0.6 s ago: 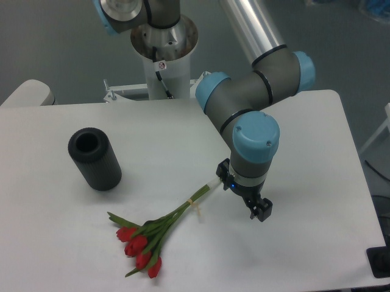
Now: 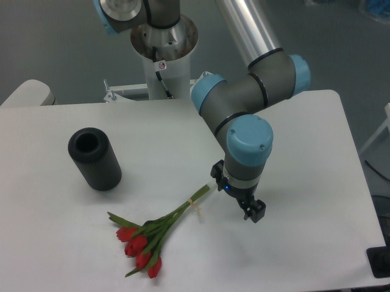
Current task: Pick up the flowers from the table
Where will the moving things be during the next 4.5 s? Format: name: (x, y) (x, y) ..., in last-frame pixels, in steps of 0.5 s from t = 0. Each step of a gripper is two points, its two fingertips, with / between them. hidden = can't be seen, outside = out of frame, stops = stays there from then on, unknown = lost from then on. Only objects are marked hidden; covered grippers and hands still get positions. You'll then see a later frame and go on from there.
bouquet of red tulips: (161, 228) (161, 228) (161, 228) (161, 228) (163, 228) (174, 228) (198, 225) (214, 215) (229, 206) (237, 201)
gripper: (248, 216)/(224, 189) (220, 216)/(196, 191) (194, 224)/(170, 202) (183, 231)/(159, 210) (173, 223)/(170, 220) (182, 219)/(182, 219) (208, 216)/(207, 216) (234, 205)/(234, 205) (248, 194)/(248, 194) (250, 192)/(250, 192)

